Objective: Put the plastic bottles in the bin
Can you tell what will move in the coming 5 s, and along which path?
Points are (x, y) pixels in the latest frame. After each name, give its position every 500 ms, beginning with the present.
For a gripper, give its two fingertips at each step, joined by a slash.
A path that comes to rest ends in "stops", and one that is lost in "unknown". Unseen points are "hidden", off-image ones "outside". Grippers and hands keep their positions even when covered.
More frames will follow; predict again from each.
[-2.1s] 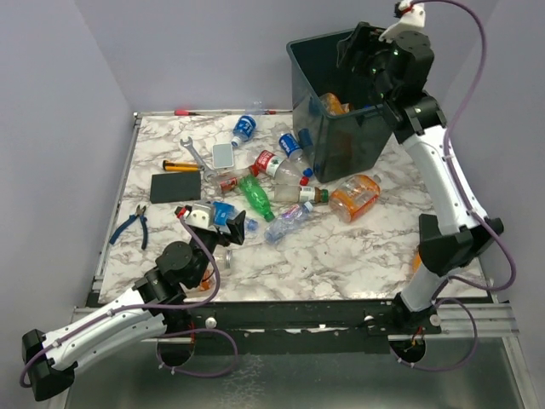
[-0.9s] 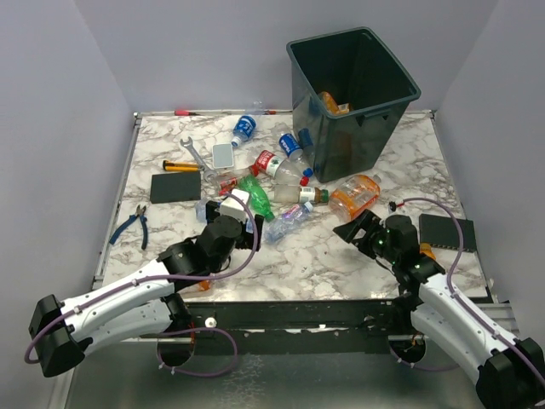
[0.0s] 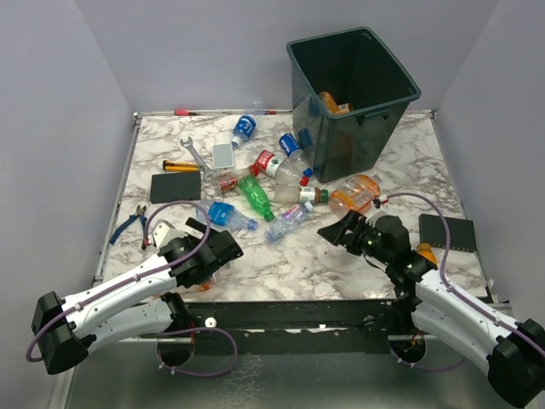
clear plastic jar: (221, 260) (220, 259) (227, 244) (235, 230) (245, 214) (256, 196) (252, 193) (250, 192) (259, 193) (281, 204) (277, 209)
robot's left gripper: (196, 261)/(212, 233) (195, 264)/(209, 237) (207, 251)/(217, 234) (216, 231)/(225, 217) (243, 189)/(258, 191) (247, 185)/(258, 191) (243, 185)/(252, 189) (242, 186)/(250, 190) (235, 189)/(248, 195) (203, 170)/(236, 197) (231, 182)/(242, 214)
robot's right gripper: (319, 231)/(334, 238) (322, 230)/(337, 237) (324, 230)/(340, 237) (303, 236)/(319, 232) (273, 243)/(285, 229) (261, 234)/(275, 218) (250, 225)/(264, 211) (246, 224)/(255, 214) (254, 225)/(261, 216) (288, 232)/(298, 222) (291, 246)/(304, 238)

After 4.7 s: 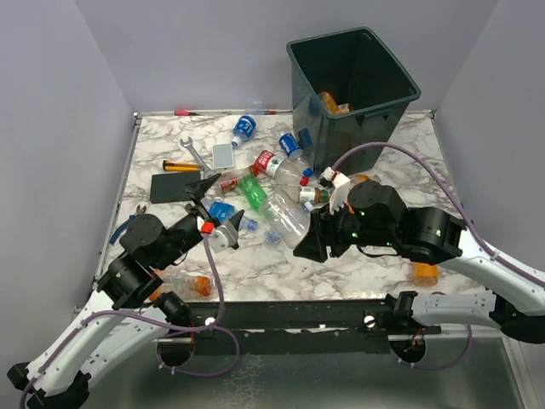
clear plastic jar: (286, 220) (269, 199) (260, 204) (260, 208) (263, 209) (270, 207) (276, 207) (282, 213) (288, 218) (303, 192) (379, 76)
robot's left gripper: (223, 175)/(244, 209) (240, 186)/(242, 215) (250, 188)/(248, 214) (253, 191)/(252, 209) (254, 189)/(254, 208) (252, 189)/(257, 210) (286, 211)/(297, 233) (295, 222)/(303, 241) (292, 222)/(301, 240) (251, 192)/(273, 217) (199, 196)/(231, 204)
robot's right gripper: (296, 250)/(308, 241) (281, 227)/(295, 221) (267, 230)/(279, 223) (271, 236)/(281, 228) (272, 237)/(286, 226) (283, 212)/(303, 192) (300, 201)/(317, 179) (276, 195)/(291, 177) (278, 195)/(286, 185) (303, 153)/(316, 143) (403, 32)/(426, 39)

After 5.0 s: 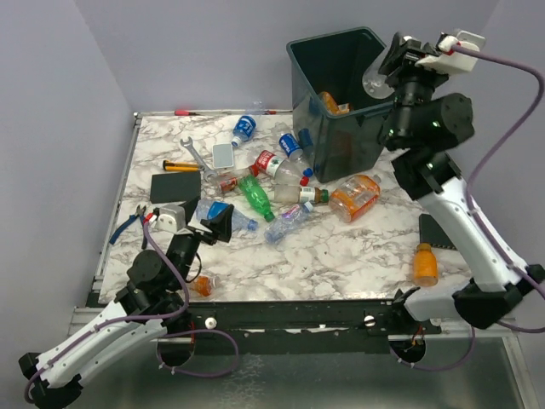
orange-label bottle: (182, 285) (182, 285) (182, 285) (182, 285) (182, 285) (182, 285) (182, 285) (183, 287) (185, 281) (206, 268) (242, 253)
robot's left gripper: (199, 196)/(232, 204) (193, 197)/(226, 201) (195, 196)/(227, 200) (200, 197)/(233, 202) (187, 200)/(220, 198) (166, 214)/(197, 201) (158, 218)/(188, 204) (158, 219)/(188, 204) (159, 219)/(188, 204) (159, 219)/(189, 204) (176, 209)/(208, 205)
robot's right gripper: (402, 33)/(425, 40) (399, 32)/(416, 39) (387, 62)/(403, 69) (377, 34)/(409, 48) (341, 128)/(358, 121) (254, 278)/(266, 263) (211, 281)/(220, 259) (207, 291)/(212, 271) (213, 292)/(216, 281) (231, 286)/(233, 279) (275, 274)/(278, 268)

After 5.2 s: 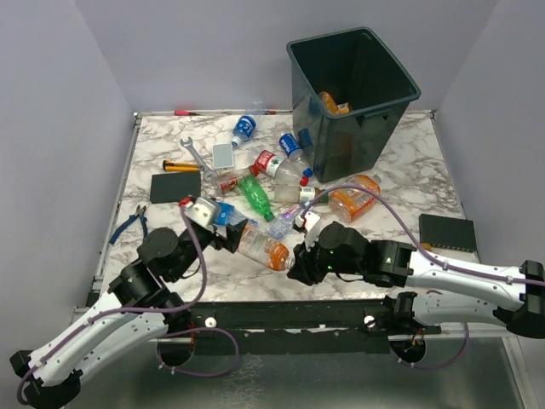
orange-label bottle: (259, 247) (265, 236) (272, 226) (266, 229) (272, 218) (276, 217) (274, 228) (272, 231) (293, 203) (372, 85) (352, 40)
robot's left gripper: (217, 199)/(247, 218) (240, 200)/(251, 234) (249, 209)/(254, 244) (255, 211)/(258, 226) (260, 219)/(262, 224) (287, 233)/(289, 237) (286, 244)/(287, 249) (284, 245)/(285, 250) (273, 224)/(285, 255) (253, 208)/(273, 234) (251, 207)/(272, 232)
robot's right gripper: (289, 273)/(293, 267) (315, 267)/(321, 263) (300, 252)/(306, 247) (291, 257)/(296, 251) (284, 247)/(302, 222) (301, 213)/(320, 190) (261, 204)/(280, 188) (257, 199)/(271, 189) (267, 188)/(274, 184) (430, 21)/(442, 25) (361, 0)/(369, 3)

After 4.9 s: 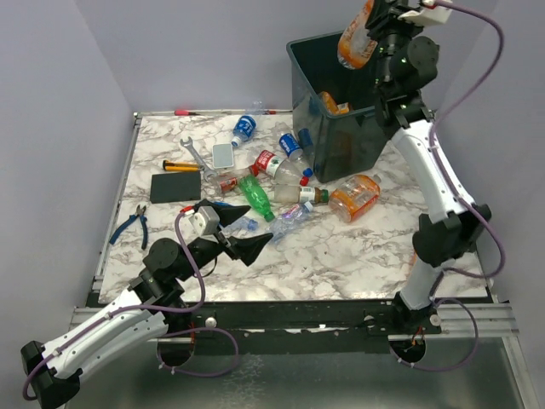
orange-label bottle: (359, 36) (320, 56) (317, 75) (320, 88) (322, 98) (329, 108) (333, 112) stops
robot's left gripper: (251, 207)/(272, 232) (251, 207)/(272, 233) (253, 209)/(274, 234) (254, 209)/(275, 234) (254, 210)/(275, 235) (252, 208)/(274, 231) (212, 199)/(244, 204) (213, 219)/(241, 210) (209, 238)/(224, 219) (215, 226)/(223, 209) (218, 219)/(220, 215)
robot's right gripper: outside (328, 19)/(336, 19) (311, 51)/(318, 51) (313, 59)/(320, 60) (313, 58)/(331, 60) (316, 34)/(340, 38) (329, 160)/(344, 150) (322, 237)/(335, 238) stops

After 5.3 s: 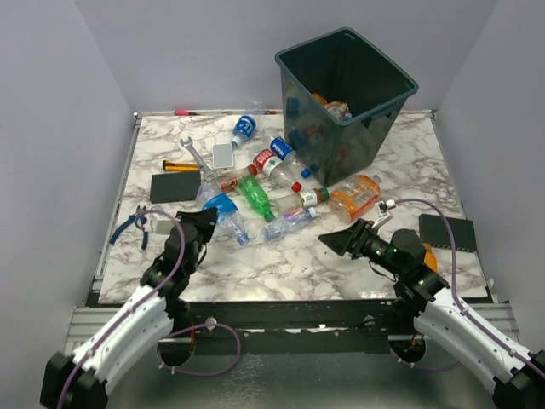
light-blue-label water bottle: (222, 212) (222, 210) (222, 208) (222, 207) (244, 201) (257, 199) (254, 202) (254, 208) (257, 209) (268, 214) (291, 233)
robot's left gripper: (212, 212)/(214, 208) (217, 212)/(219, 209) (214, 208)/(215, 206) (213, 207)/(213, 204) (193, 208)/(207, 197) (209, 196)/(233, 223) (242, 201)/(245, 230) (245, 198)/(247, 211) (248, 201)/(248, 204) (276, 224)/(278, 227) (291, 243)/(293, 245)
robot's right gripper: (319, 236)/(329, 237) (279, 235)/(289, 231) (237, 239)/(248, 232) (231, 242)/(238, 238) (247, 247)/(252, 245) (287, 237)/(293, 235) (275, 229)/(280, 228) (275, 237)/(280, 235) (274, 231)/(290, 224) (313, 203)/(329, 183) (288, 195)/(304, 180)

